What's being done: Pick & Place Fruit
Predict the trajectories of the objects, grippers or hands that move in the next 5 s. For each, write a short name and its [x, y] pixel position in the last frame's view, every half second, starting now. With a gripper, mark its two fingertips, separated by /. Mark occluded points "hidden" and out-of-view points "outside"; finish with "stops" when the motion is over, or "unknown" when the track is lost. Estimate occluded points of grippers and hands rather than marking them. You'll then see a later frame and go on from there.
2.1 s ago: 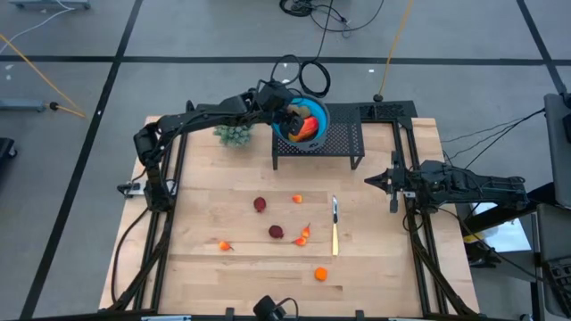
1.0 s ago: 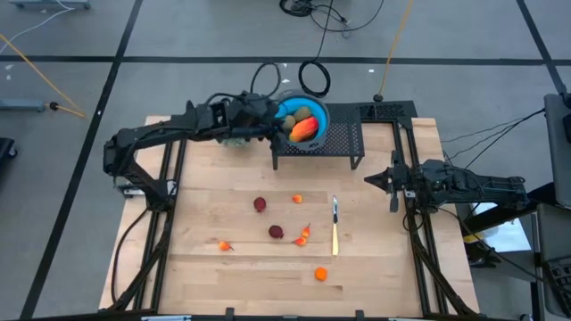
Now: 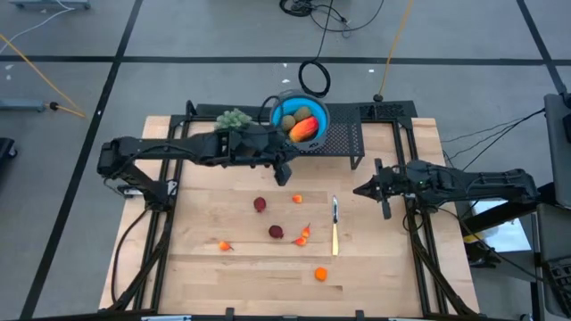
robot's left gripper: [298, 153]/[298, 153] [271, 160]/[271, 160] [241, 165]/[241, 165] [228, 173]/[228, 173] [223, 178]/[223, 178] [220, 180]/[220, 181] stops
robot's right gripper: [353, 191]/[353, 191] [344, 190]/[344, 190] [336, 189]/[336, 189] [322, 203]/[322, 203] [310, 219]/[310, 219] [313, 227]/[313, 227] [323, 228]/[323, 228] [331, 236]/[331, 236] [328, 235]/[332, 233] [326, 236]/[337, 230] [326, 243]/[338, 240]

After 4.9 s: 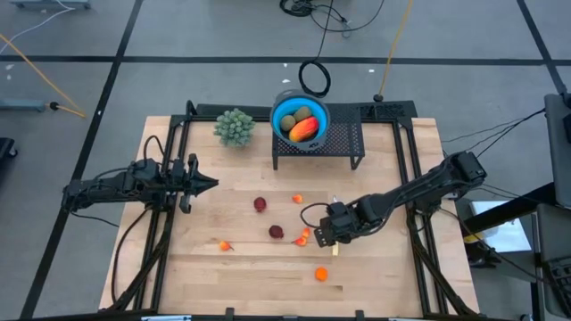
robot's right gripper: [325, 241]/[337, 238] [322, 246]/[332, 243] [322, 270]/[328, 262] [322, 272]/[320, 259] [320, 274]/[314, 261] [322, 284]/[314, 272] [321, 281]/[313, 269] [321, 280]/[314, 269] [321, 280]/[314, 269] [320, 279]/[315, 271] [315, 273]/[311, 265]

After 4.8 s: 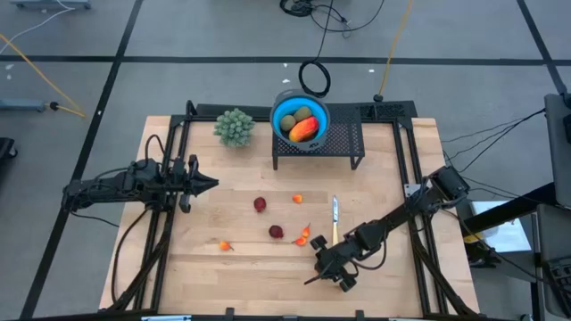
small orange: hidden [311, 253] [302, 218] [298, 194] [296, 183] [296, 181] [296, 180] [294, 157] [302, 130] [310, 114] [311, 113]
robot's right gripper: [319, 278]/[314, 270] [307, 258]/[303, 249] [298, 223]/[296, 212] [294, 195]/[292, 185] [296, 171]/[292, 171] [297, 175]/[293, 177] [298, 184]/[293, 177] [291, 155]/[293, 149] [298, 127]/[303, 122] [307, 110]/[313, 103] [305, 111]/[311, 104]

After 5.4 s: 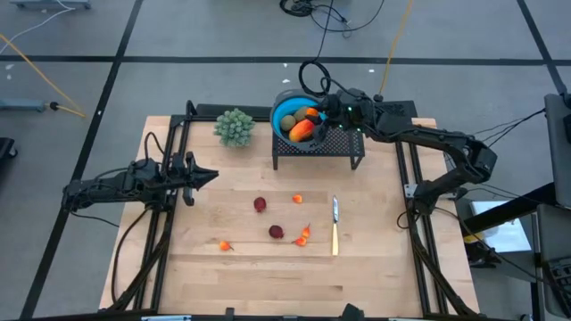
small orange: [311, 114] [311, 117] [312, 119] [312, 121] [313, 128] stops
robot's left gripper: [219, 173]/[219, 174] [219, 172]/[219, 173] [219, 172]/[219, 173] [219, 172]/[219, 173] [219, 172]/[219, 173] [219, 172]/[219, 173] [217, 168]/[217, 169] [228, 168]/[228, 168] [250, 165]/[251, 165] [264, 167]/[264, 167] [268, 184]/[268, 185]
robot's right gripper: [306, 114]/[311, 107] [305, 118]/[309, 110] [306, 121]/[310, 113] [306, 121]/[310, 113] [305, 122]/[311, 111] [317, 122]/[320, 117] [340, 120]/[341, 119] [366, 120]/[366, 120] [383, 129]/[383, 129] [390, 139]/[390, 139] [387, 145]/[387, 145]

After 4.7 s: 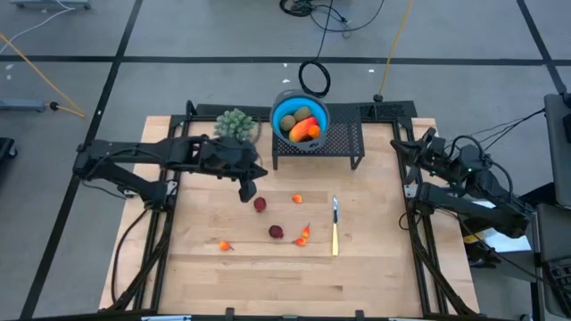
robot's left gripper: [268, 173]/[268, 173] [263, 199]/[263, 200] [247, 228]/[247, 228] [227, 238]/[227, 239] [216, 240]/[216, 241] [222, 240]/[222, 246] [229, 239]/[228, 253] [225, 244]/[224, 256] [220, 244]/[219, 255] [219, 246]/[218, 253] [220, 246]/[220, 250]

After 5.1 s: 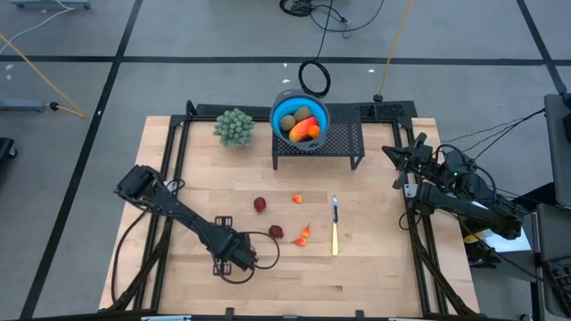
robot's left gripper: [221, 245]/[221, 247] [230, 229]/[231, 234] [218, 232]/[222, 246] [211, 242]/[217, 257] [211, 239]/[217, 254] [213, 240]/[218, 254] [214, 238]/[219, 250] [214, 240]/[218, 250] [212, 242]/[217, 252] [216, 245]/[219, 251] [225, 250]/[228, 255]

